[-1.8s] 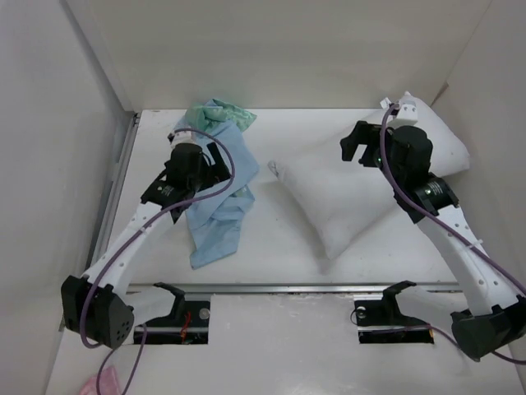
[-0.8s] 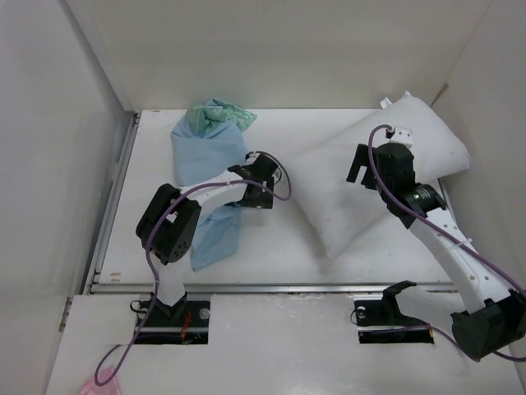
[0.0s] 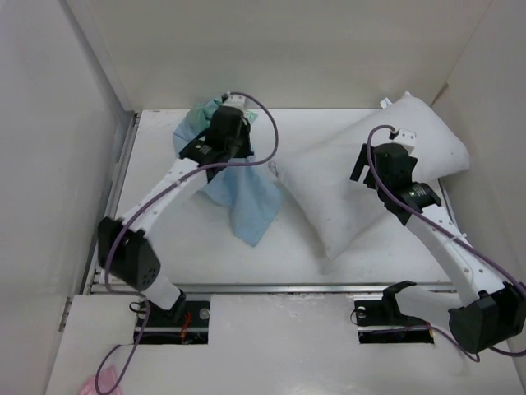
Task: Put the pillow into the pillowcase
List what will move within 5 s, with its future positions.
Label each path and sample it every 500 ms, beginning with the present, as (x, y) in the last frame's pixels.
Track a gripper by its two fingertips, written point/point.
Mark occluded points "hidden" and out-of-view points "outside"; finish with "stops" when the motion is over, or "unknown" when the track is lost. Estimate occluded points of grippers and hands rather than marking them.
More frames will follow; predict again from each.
white pillow: (372, 171) (372, 171) (372, 171) (372, 171) (370, 171) (369, 174) (367, 168) (367, 174) (366, 172) (373, 171) (395, 185)
blue and green pillowcase: (228, 166) (251, 175) (251, 175) (251, 175) (257, 170) (213, 160) (201, 174) (207, 192) (209, 190) (218, 190) (239, 196)
robot's left gripper: (247, 145)/(249, 145) (213, 176)/(242, 170) (182, 180)/(210, 165) (187, 161)/(212, 150) (212, 156)/(214, 155) (110, 131)/(112, 130) (96, 140)/(97, 138) (122, 166)/(145, 144) (200, 164)/(226, 152) (219, 173)/(246, 165) (243, 184)/(246, 183)
robot's right gripper: (359, 168)/(389, 176) (355, 162)/(384, 169) (270, 158)/(295, 148) (265, 161)/(280, 154) (276, 152)/(276, 152) (304, 124)/(304, 124) (295, 108)/(295, 108) (299, 141)/(325, 135) (313, 177)/(338, 170) (347, 167)/(347, 167) (385, 166)/(385, 166)

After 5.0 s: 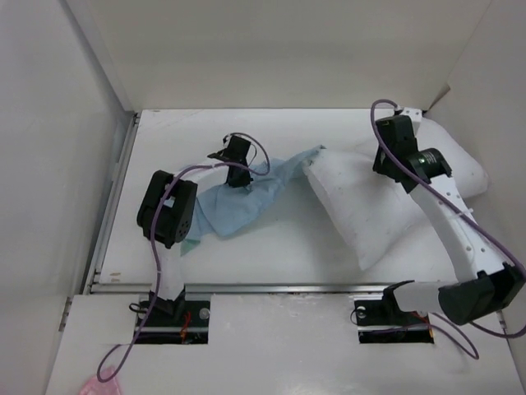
white pillow: (395, 185) (398, 179) (391, 197) (389, 199) (380, 192) (369, 184) (355, 179) (335, 179) (348, 182) (347, 183) (333, 195)
blue and green pillowcase: (240, 196) (251, 212) (251, 216) (236, 218) (227, 214) (221, 215) (215, 216) (209, 212) (210, 220) (214, 211) (208, 218)
robot's left gripper: (243, 185)/(245, 185) (229, 207)/(231, 206) (234, 177)/(258, 172) (243, 193)/(244, 193) (247, 168)/(249, 167) (250, 164)/(252, 164) (249, 161)/(251, 161) (238, 157)/(240, 156) (228, 166)/(230, 165) (244, 153)/(246, 153) (232, 164)/(234, 163)
robot's right gripper: (388, 163)/(388, 163) (420, 140)/(420, 140) (385, 156)/(385, 156) (381, 155)/(381, 155) (363, 144)/(363, 144) (335, 148)/(335, 148) (323, 140)/(323, 140) (302, 156)/(302, 156) (320, 149)/(320, 149) (299, 163)/(299, 163) (281, 180)/(289, 179)

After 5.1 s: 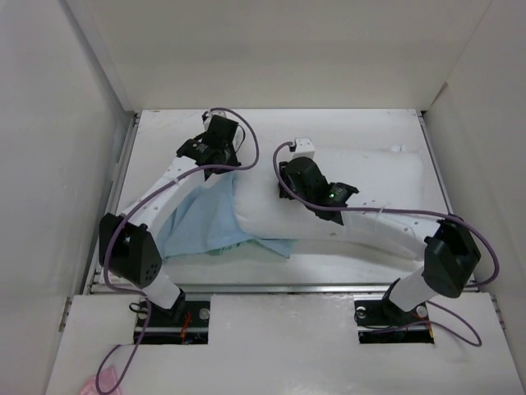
white pillow: (330, 197) (330, 199) (332, 195) (358, 180) (370, 182) (371, 185) (373, 181) (394, 172) (400, 181) (400, 188) (400, 192)
blue and green pillowcase: (207, 219) (208, 225) (217, 229) (231, 183) (231, 170) (231, 172) (233, 169) (248, 163) (251, 165) (229, 170) (213, 173)
robot's left gripper: (229, 165)/(231, 165) (198, 181)/(228, 171) (219, 222)/(226, 219) (247, 165)/(248, 164) (219, 145)/(246, 137) (215, 149)/(242, 141) (240, 176)/(269, 173) (264, 196)/(293, 199) (262, 179)/(289, 180) (243, 179)/(245, 178) (187, 161)/(216, 149)
robot's right gripper: (279, 184)/(291, 183) (275, 203)/(290, 196) (282, 193)/(304, 191) (315, 150)/(333, 155) (301, 169)/(322, 168) (310, 167)/(340, 163) (309, 153)/(326, 150) (374, 122)/(374, 122) (371, 139)/(371, 139) (379, 138)/(379, 138) (347, 137)/(377, 141)

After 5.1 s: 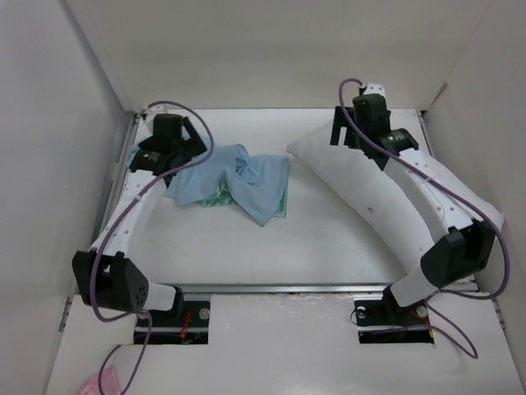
robot's left gripper: (169, 162)/(198, 146) (157, 229)/(173, 204) (161, 206)/(172, 187) (169, 184)/(170, 183) (165, 177)/(180, 160) (182, 210)/(194, 196) (186, 199)/(187, 198) (177, 184)/(178, 182) (176, 184)/(178, 183) (176, 185)/(177, 184) (165, 165)/(166, 163)
robot's right gripper: (336, 136)/(366, 138) (273, 193)/(295, 191) (268, 200)/(287, 200) (268, 190)/(270, 191) (285, 185)/(299, 185) (271, 212)/(291, 211) (261, 213)/(278, 212) (269, 199)/(277, 199) (264, 218)/(281, 210) (260, 228)/(276, 218) (278, 198)/(278, 198)

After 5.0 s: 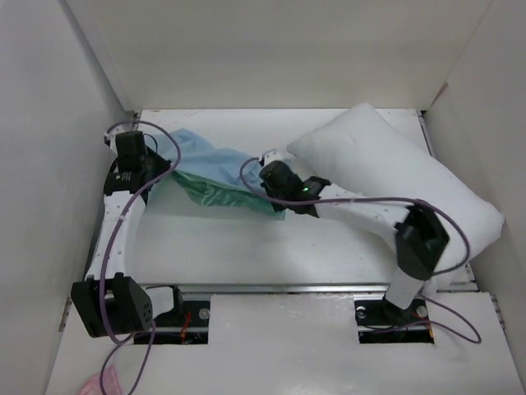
blue and green pillowcase: (210, 174) (217, 154) (217, 138) (188, 36) (207, 145) (212, 160) (217, 173) (220, 181) stops
robot's left gripper: (165, 165)/(166, 163) (116, 82)/(118, 81) (143, 40)/(144, 39) outside (164, 192)/(165, 190) (145, 216)/(161, 189) (199, 166)/(225, 153) (243, 172)/(261, 172) (245, 176)/(260, 177) (250, 181)/(267, 183) (254, 185)/(263, 186)
robot's right gripper: (278, 198)/(278, 198) (326, 107)/(326, 107) (289, 38)/(289, 38) (301, 2)/(301, 2) (281, 185)/(281, 185) (284, 226)/(302, 210) (323, 120)/(353, 117) (351, 135)/(360, 135) (363, 131)/(363, 131) (369, 129)/(369, 129) (372, 129)/(372, 129)

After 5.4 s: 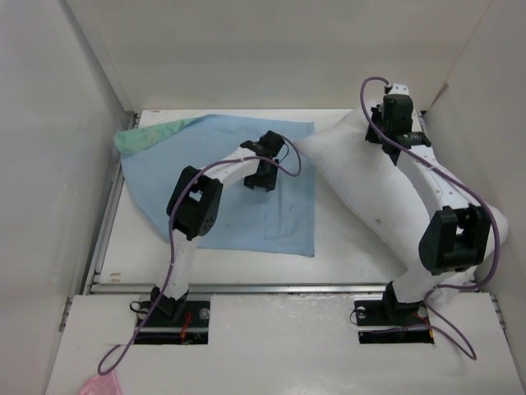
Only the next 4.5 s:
white pillow: (404, 196) (404, 196) (406, 199) (376, 202) (370, 202) (347, 206) (337, 204) (335, 195) (333, 203) (331, 200)
blue and green pillowcase: (224, 183) (224, 183) (223, 179) (222, 178) (221, 178) (214, 177) (209, 182) (199, 182) (201, 186) (201, 193)
robot's left gripper: (254, 188)/(267, 190) (259, 187)/(261, 187) (257, 170)/(259, 171) (253, 163)/(255, 163) (249, 162)/(251, 162) (251, 156)/(253, 156) (242, 168)/(244, 168) (247, 179)/(250, 179) (248, 164)/(250, 164) (214, 167)/(246, 160)
robot's right gripper: (373, 130)/(373, 130) (372, 132)/(372, 132) (373, 134)/(373, 134) (325, 152)/(325, 152) (322, 140)/(322, 140) (287, 151)/(287, 151) (271, 160)/(271, 160) (272, 141)/(272, 141) (258, 174)/(258, 174) (257, 174)/(275, 165)

